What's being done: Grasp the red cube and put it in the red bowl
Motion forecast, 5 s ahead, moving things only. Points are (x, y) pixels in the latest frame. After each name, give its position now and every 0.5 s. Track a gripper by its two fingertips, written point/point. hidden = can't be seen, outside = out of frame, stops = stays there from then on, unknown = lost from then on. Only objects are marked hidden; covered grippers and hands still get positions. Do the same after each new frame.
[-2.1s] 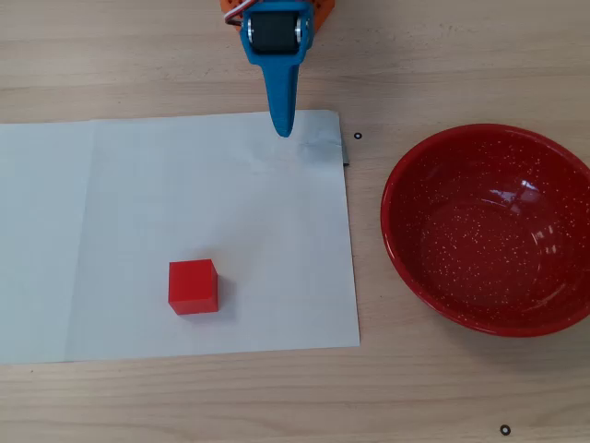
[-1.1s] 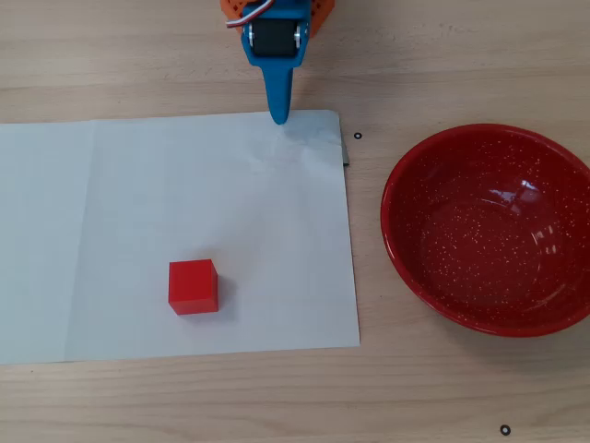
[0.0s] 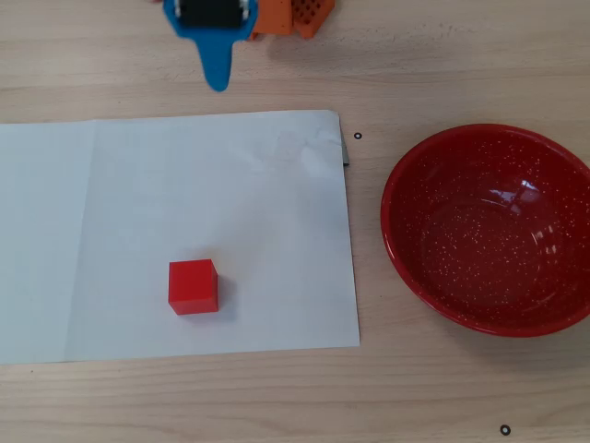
red cube: (194, 286) (194, 286) (194, 286) (194, 286) (194, 286) (194, 286) (194, 286) (192, 270) (205, 242) (283, 183) (361, 124)
blue gripper: (218, 90)/(219, 85) (202, 192)/(200, 156) (190, 280)/(186, 217) (198, 314)/(188, 235) (199, 345)/(190, 252) (199, 349)/(191, 260) (200, 337)/(192, 263) (195, 301)/(190, 257) (208, 273)/(201, 230) (293, 216)/(275, 174) (377, 159)/(349, 117)

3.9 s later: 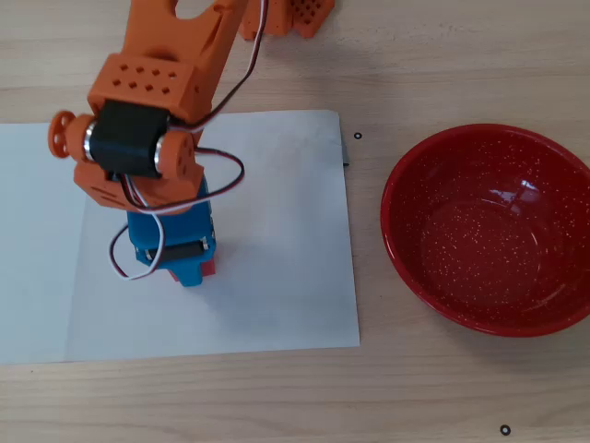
red cube: (189, 254) (267, 195) (346, 136) (417, 109) (478, 131) (525, 233) (495, 265) (477, 266) stops
blue gripper: (191, 284)/(186, 242) (276, 227)/(260, 185) (360, 171)/(334, 128) (437, 144)/(403, 103) (502, 161)/(463, 126) (552, 168)/(492, 138) (478, 121)/(452, 106) (360, 59)/(358, 53) (284, 37)/(284, 32) (284, 77)/(284, 72) (284, 118)/(283, 112)

